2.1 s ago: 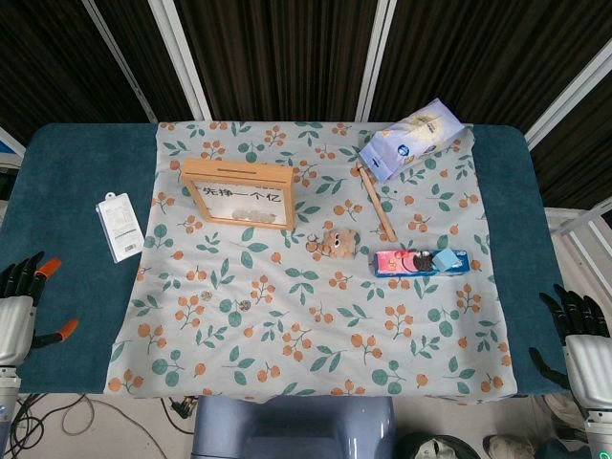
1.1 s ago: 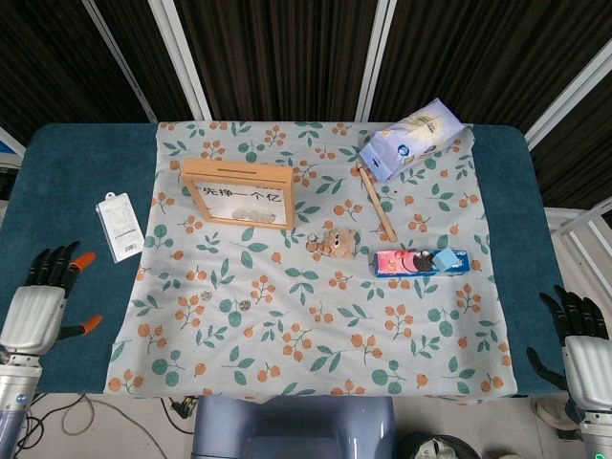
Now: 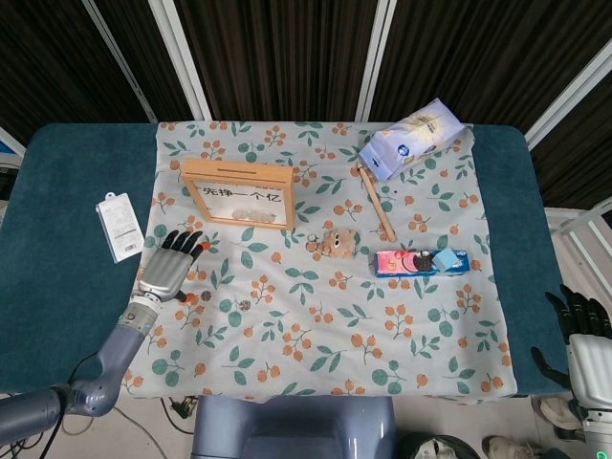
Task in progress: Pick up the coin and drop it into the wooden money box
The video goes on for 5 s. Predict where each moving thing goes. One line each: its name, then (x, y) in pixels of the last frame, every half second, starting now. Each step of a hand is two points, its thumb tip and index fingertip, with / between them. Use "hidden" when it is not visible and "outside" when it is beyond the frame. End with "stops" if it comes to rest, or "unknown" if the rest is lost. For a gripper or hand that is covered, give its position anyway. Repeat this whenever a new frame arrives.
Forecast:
left robot hand: (195, 297)/(209, 245) (199, 298)/(217, 249) (201, 299)/(220, 249) (203, 300)/(222, 251) (204, 300)/(223, 256) (206, 300)/(219, 270) (207, 299)/(215, 281) (207, 298)/(212, 288) stops

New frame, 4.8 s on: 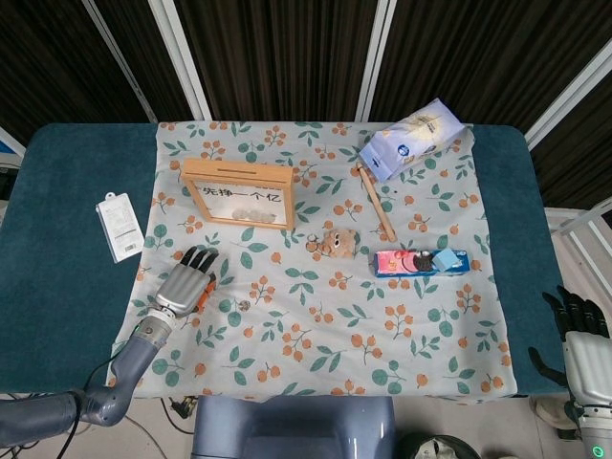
left robot hand: (206, 295)/(209, 290) (205, 292)/(208, 288) (194, 265)/(197, 260) (189, 202)/(192, 196) (227, 156)/(229, 150) (237, 162)/(240, 156) (245, 168)/(248, 164) stops
right robot hand: (530, 347)/(543, 293) (531, 348)/(544, 294) (531, 347)/(545, 292) (533, 345)/(548, 292) (533, 345)/(549, 292) (536, 345)/(554, 291) (537, 344)/(557, 291) stops

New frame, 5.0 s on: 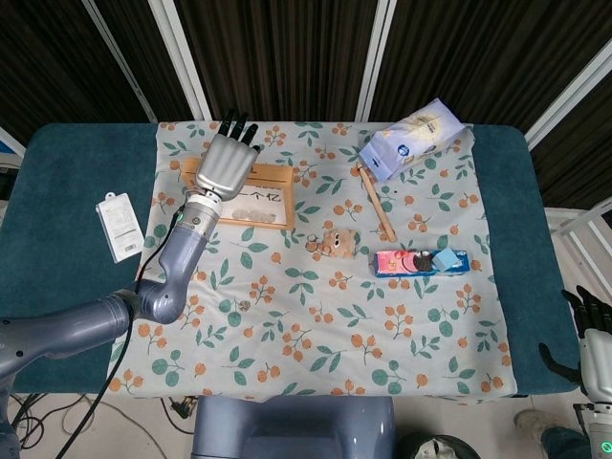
left robot hand: (248, 172)/(251, 167) (251, 174)/(254, 168) (249, 169)/(259, 151) (208, 154)/(212, 127) (195, 269)/(201, 232) (231, 306)/(248, 270) (233, 308)/(252, 273) (236, 310)/(255, 276) (240, 310)/(260, 278) (244, 310)/(265, 278) (245, 310)/(263, 282)

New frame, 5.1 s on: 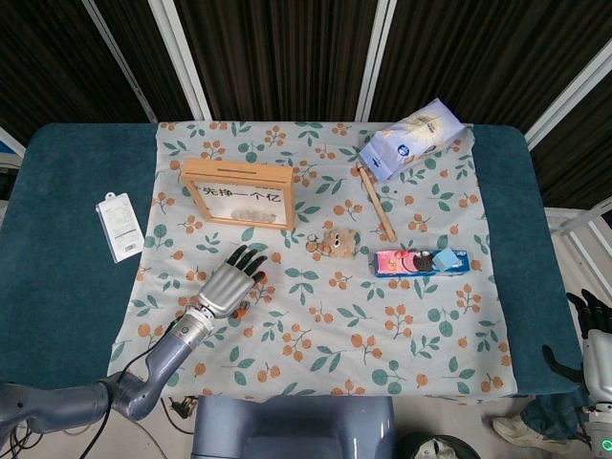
silver coin: (245, 305) (246, 303) (245, 301) (244, 300) (242, 301) hidden hidden (243, 260) (238, 205) (226, 178) (236, 171)
left robot hand: (245, 310)/(262, 283) (246, 307)/(258, 287) (245, 305)/(255, 288) (243, 303)/(251, 291) (241, 303)/(245, 296) (237, 303)/(240, 298) (239, 297)/(242, 292) (241, 262)/(242, 256) (238, 207)/(236, 201) (227, 180)/(225, 174) (236, 172)/(235, 167)

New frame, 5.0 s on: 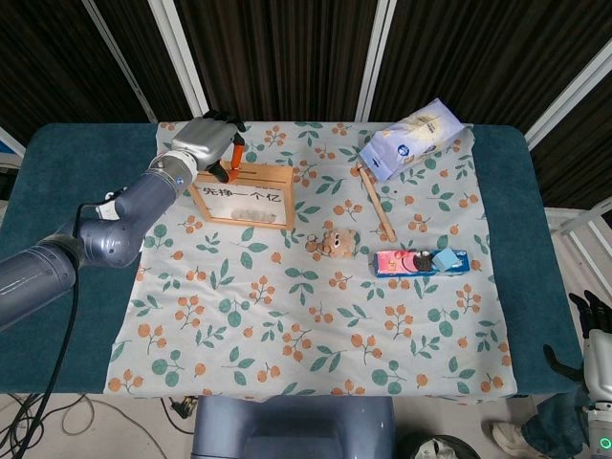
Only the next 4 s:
silver coin: (236, 171) (237, 169) (239, 169) (238, 169) (239, 171) (240, 172) (240, 181) (238, 205) (237, 215)
left robot hand: (236, 172)/(235, 167) (237, 170)/(237, 165) (238, 169)/(239, 165) (237, 169)/(239, 165) (238, 171)/(239, 167) (239, 171)/(240, 167) (239, 169)/(242, 165) (240, 167)/(243, 162) (222, 158)/(233, 144)

